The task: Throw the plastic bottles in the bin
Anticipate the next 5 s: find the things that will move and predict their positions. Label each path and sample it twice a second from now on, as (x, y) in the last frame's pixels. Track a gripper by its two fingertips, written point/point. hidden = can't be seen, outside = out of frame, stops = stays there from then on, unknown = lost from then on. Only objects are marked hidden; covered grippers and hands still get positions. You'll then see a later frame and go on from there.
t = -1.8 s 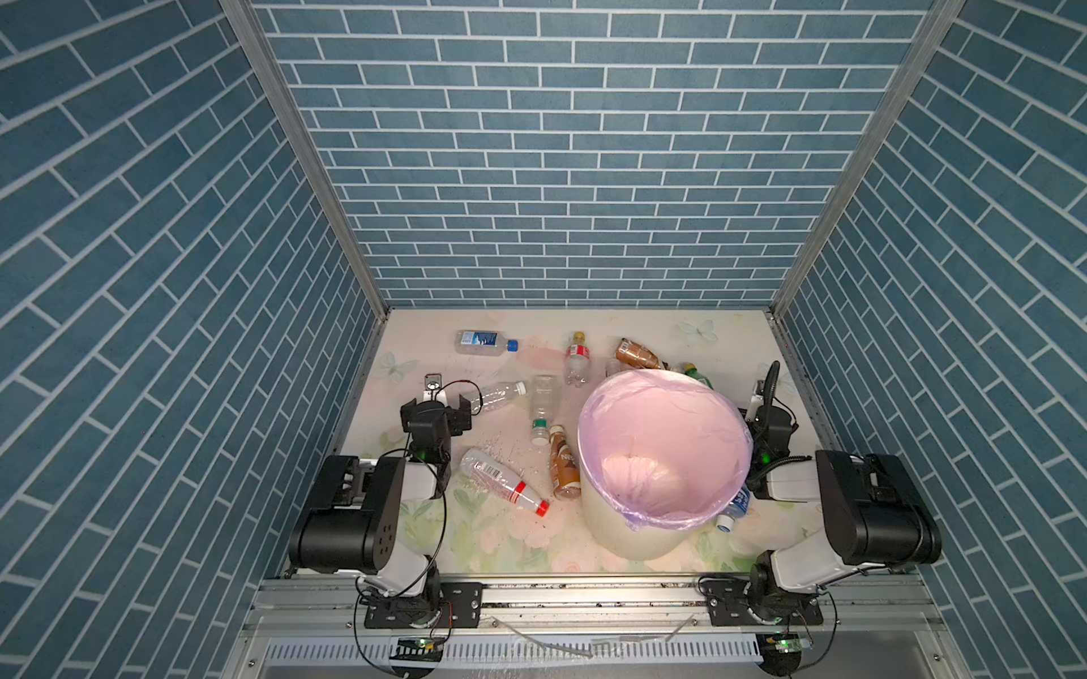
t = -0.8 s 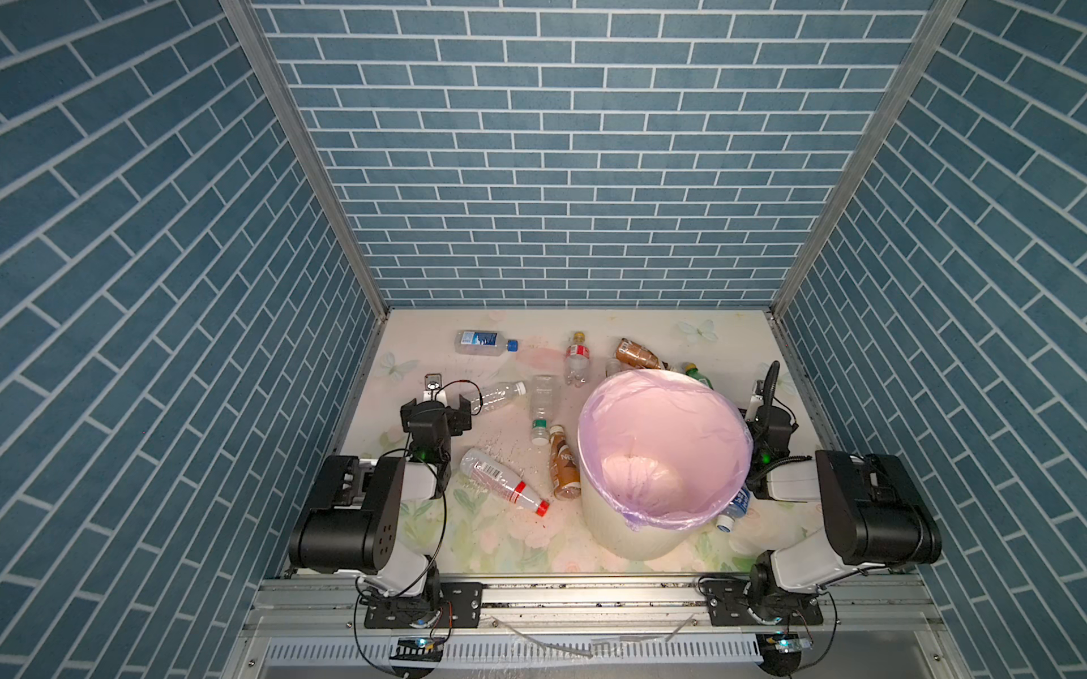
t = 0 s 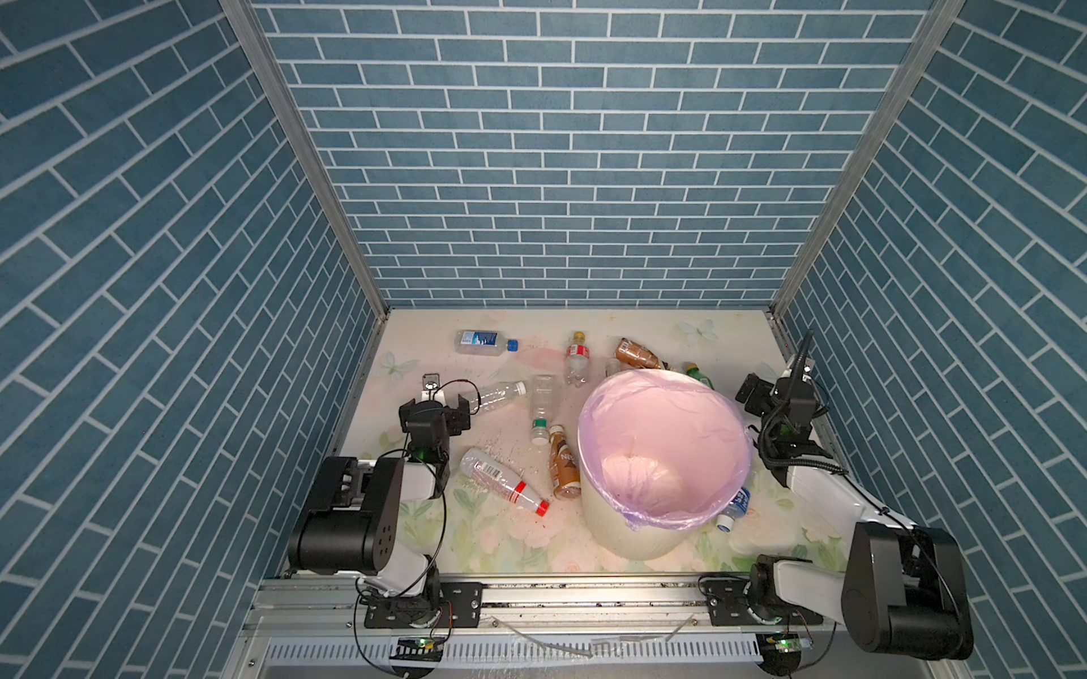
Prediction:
cream bin with pink liner: (662, 462) (662, 462) (662, 462) (662, 462) (662, 462) (660, 462) (647, 448) (646, 441) (649, 437) (665, 407) (700, 339)
robot's left gripper: (417, 401)/(459, 398) (390, 373)/(434, 355) (458, 339)/(502, 331) (479, 347)/(521, 344) (491, 355)/(532, 353) (490, 358)/(531, 357) (489, 363)/(531, 361) (489, 363)/(530, 361) (488, 364)/(529, 362) (487, 365)/(529, 364) (494, 352)/(537, 353)
robot's right gripper: (752, 376)/(795, 393) (765, 336)/(812, 354) (729, 320)/(773, 328) (699, 362)/(730, 362) (694, 387)/(716, 386) (694, 399)/(704, 397) (698, 402)/(701, 402) (699, 402)/(701, 402) (703, 401)/(705, 401) (717, 372)/(719, 372) (749, 310)/(751, 310)

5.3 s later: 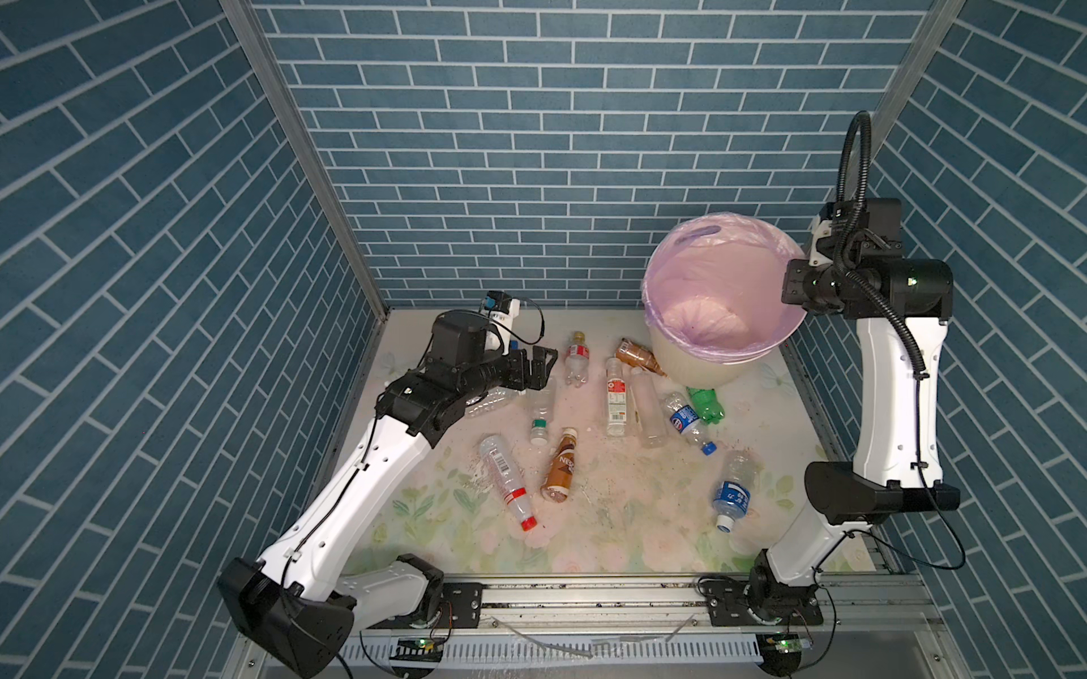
cream bin with pink liner: (722, 299) (742, 299) (750, 310) (747, 313) (728, 308) (703, 304) (678, 306) (658, 306) stops
brown coffee bottle: (642, 356) (642, 356) (642, 356) (640, 356) (637, 356) (626, 358) (608, 363) (593, 368) stops
red-label yellow-cap bottle: (577, 360) (577, 360) (577, 360) (577, 360) (577, 360) (577, 360) (571, 359) (555, 359) stops
white-and-red-label bottle: (617, 397) (617, 397) (617, 397) (617, 397) (617, 397) (612, 400) (602, 407) (594, 412) stops
robot's left gripper: (514, 347)/(557, 354) (531, 350)/(573, 362) (538, 353)/(579, 366) (538, 353)/(579, 367) (536, 352)/(578, 366) (534, 354)/(576, 368) (533, 356)/(575, 371) (526, 353)/(570, 367) (519, 352)/(564, 362) (516, 353)/(560, 362) (508, 353)/(554, 360)
robot's right gripper: (797, 282)/(799, 283) (844, 286)/(847, 287) (835, 304)/(837, 305) (817, 306)/(819, 307) (795, 304)/(797, 304) (763, 295)/(765, 295) (735, 291)/(736, 291) (711, 289)/(712, 289) (705, 287)/(712, 288) (693, 285)/(718, 287) (689, 284)/(728, 286)

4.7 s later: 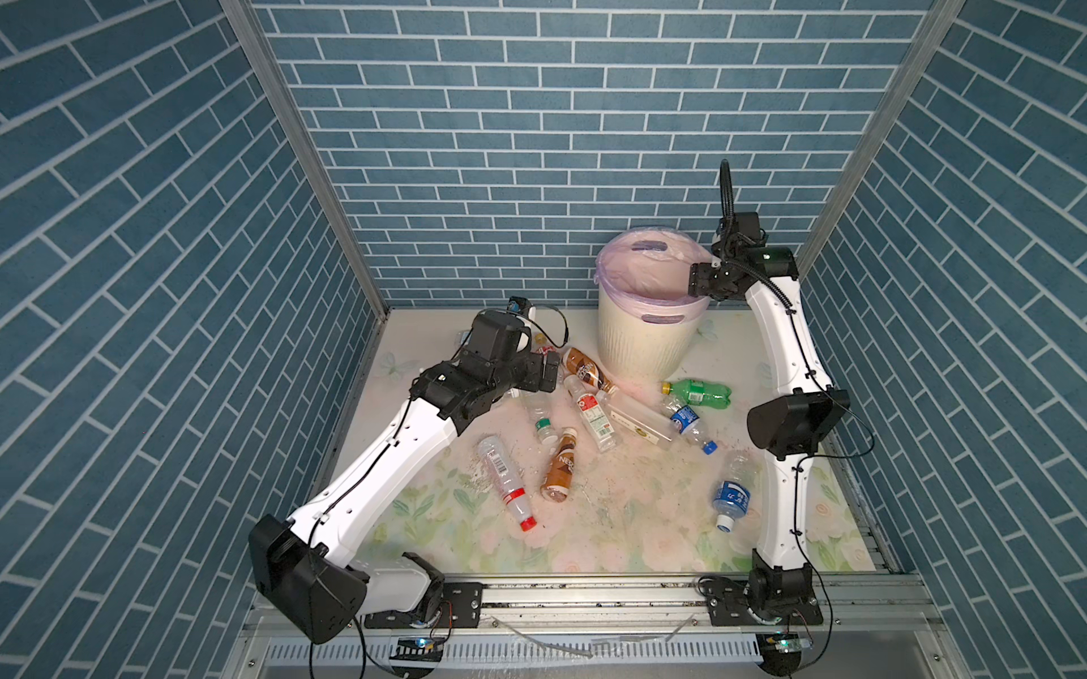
small blue-cap bottle: (486, 343) hidden hidden (486, 343) (486, 343) (486, 343) (486, 343) (486, 345) (486, 348) (487, 326) (511, 324)
robot's left gripper: (513, 352)/(558, 361) (506, 353)/(552, 358) (488, 353)/(535, 350) (450, 366)/(487, 340) (467, 372)/(487, 338) (477, 365)/(486, 330) (474, 359)/(482, 325) (473, 360)/(482, 335) (475, 354)/(483, 337) (476, 325)/(486, 308) (498, 313)/(513, 298)
robot's right gripper: (690, 286)/(723, 288) (692, 274)/(736, 277) (706, 251)/(753, 256) (655, 283)/(700, 279) (576, 335)/(614, 315) (564, 345)/(599, 324) (563, 354)/(597, 333) (563, 357)/(597, 336) (563, 357)/(598, 336) (559, 357)/(594, 340) (540, 334)/(574, 322)

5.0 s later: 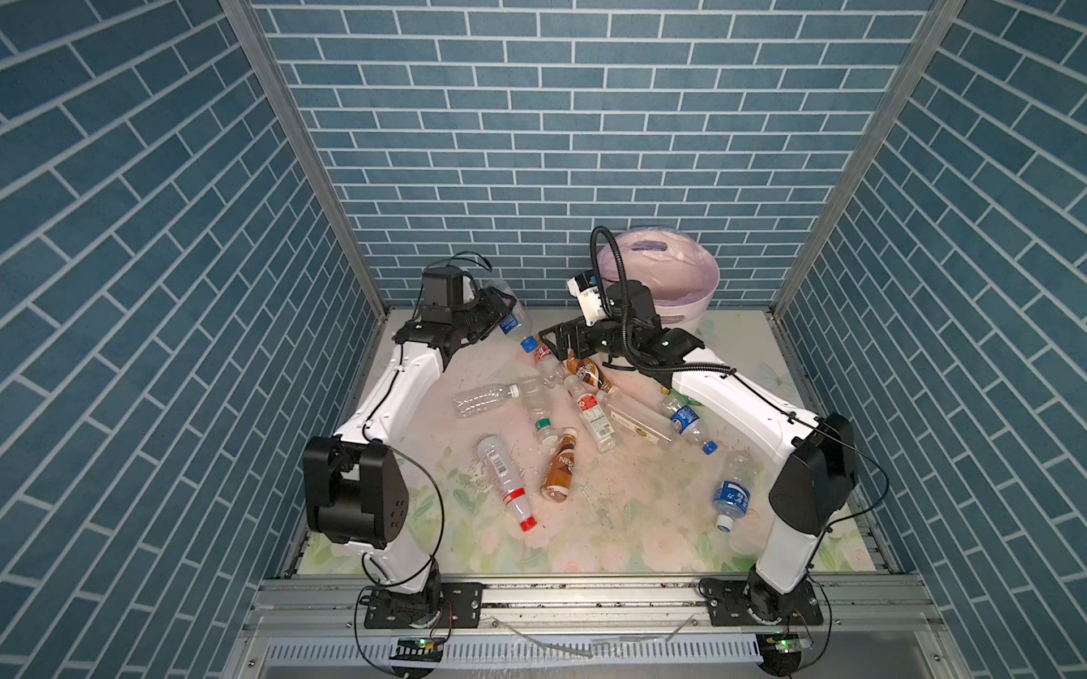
small blue-cap bottle: (513, 324) (513, 327) (511, 320) (511, 319) (510, 320) (521, 307) (589, 244) hidden hidden hidden hidden
robot's left gripper: (500, 314)/(514, 299) (506, 325)/(518, 310) (502, 317)/(513, 303) (501, 320)/(512, 305) (500, 320)/(511, 303) (485, 312)/(502, 286) (521, 290)/(540, 280) (565, 306)/(588, 312) (563, 310)/(588, 316) (557, 316)/(585, 318) (518, 346)/(557, 339)
robot's right gripper: (539, 335)/(573, 323) (522, 337)/(554, 326) (510, 340)/(543, 329) (501, 328)/(527, 319) (504, 330)/(520, 325) (512, 331)/(528, 326) (601, 258)/(624, 253) (713, 212)/(743, 210) (659, 265)/(703, 265) (671, 253)/(717, 255) (682, 286)/(726, 289)

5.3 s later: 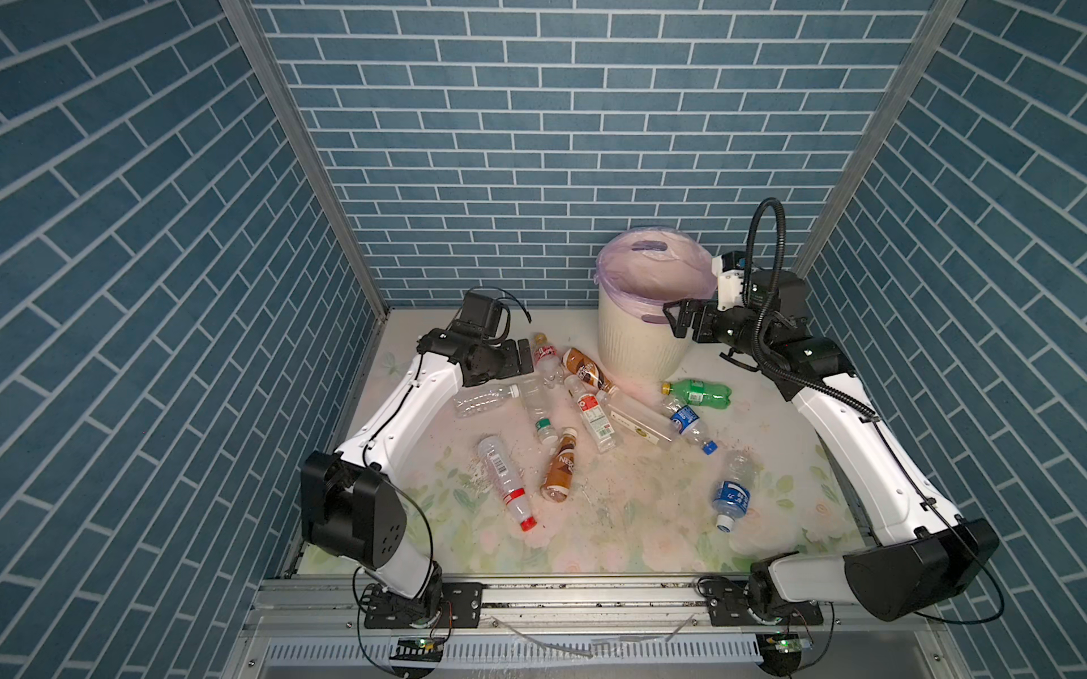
clear white-cap bottle: (486, 399) (486, 399) (486, 399) (486, 399) (486, 399) (484, 399) (478, 402) (476, 397) (481, 364) (524, 309) (566, 298)
robot's left gripper: (489, 371)/(530, 362) (459, 399)/(500, 389) (460, 392)/(499, 389) (469, 389)/(506, 392) (471, 387)/(506, 397) (470, 392)/(502, 404) (468, 401)/(497, 413) (470, 400)/(489, 407) (475, 355)/(495, 353) (526, 310)/(541, 296) (568, 298)/(578, 280)
robot's right gripper: (664, 307)/(704, 308) (600, 336)/(634, 326) (582, 351)/(616, 341) (581, 353)/(614, 344) (579, 355)/(612, 345) (573, 357)/(603, 348) (572, 358)/(602, 350) (571, 360)/(601, 352) (570, 357)/(600, 351) (567, 346)/(596, 340) (571, 340)/(602, 332)

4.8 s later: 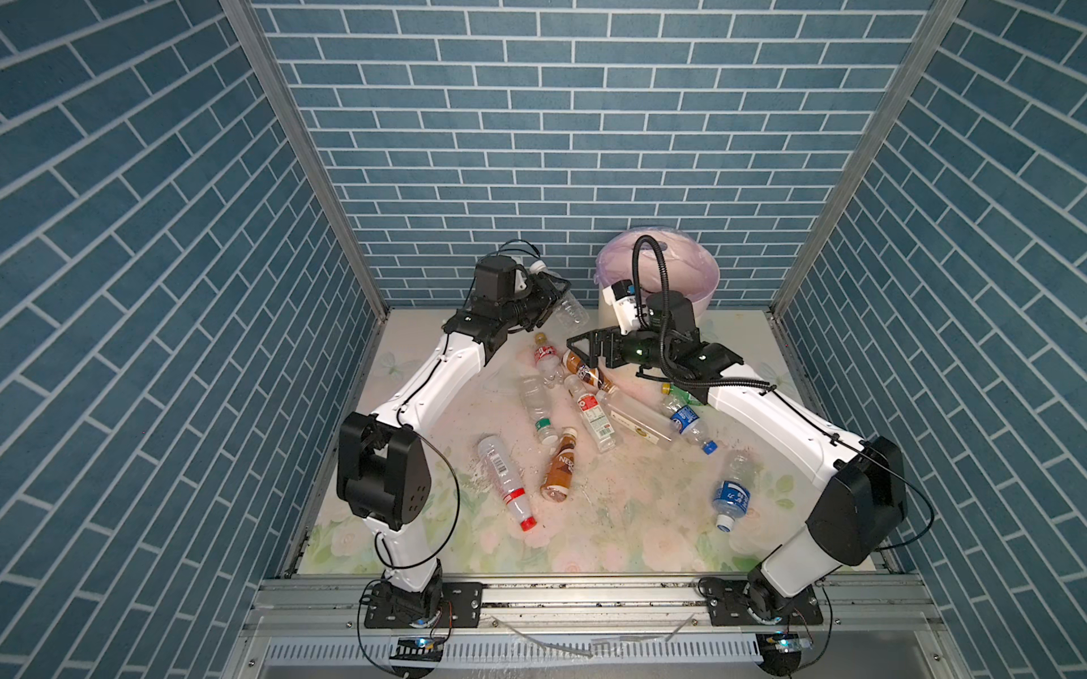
clear white-cap bottle: (560, 297) (572, 298) (577, 300) (578, 301) (581, 301) (607, 289) (726, 227) hidden hidden hidden hidden
robot's left gripper: (557, 300)/(569, 284) (579, 300)/(589, 282) (580, 309)/(591, 291) (584, 312)/(594, 293) (584, 313)/(596, 292) (579, 312)/(598, 280) (592, 271)/(618, 243) (605, 282)/(637, 263) (599, 298)/(632, 279) (590, 307)/(622, 288) (570, 317)/(601, 297)
robot's right gripper: (568, 343)/(598, 336) (576, 336)/(608, 329) (580, 328)/(606, 322) (580, 323)/(601, 318) (584, 321)/(599, 317) (600, 314)/(614, 311) (704, 260)/(722, 262) (762, 205)/(781, 210) (681, 248)/(717, 256) (717, 245)/(755, 258) (700, 259)/(729, 276)

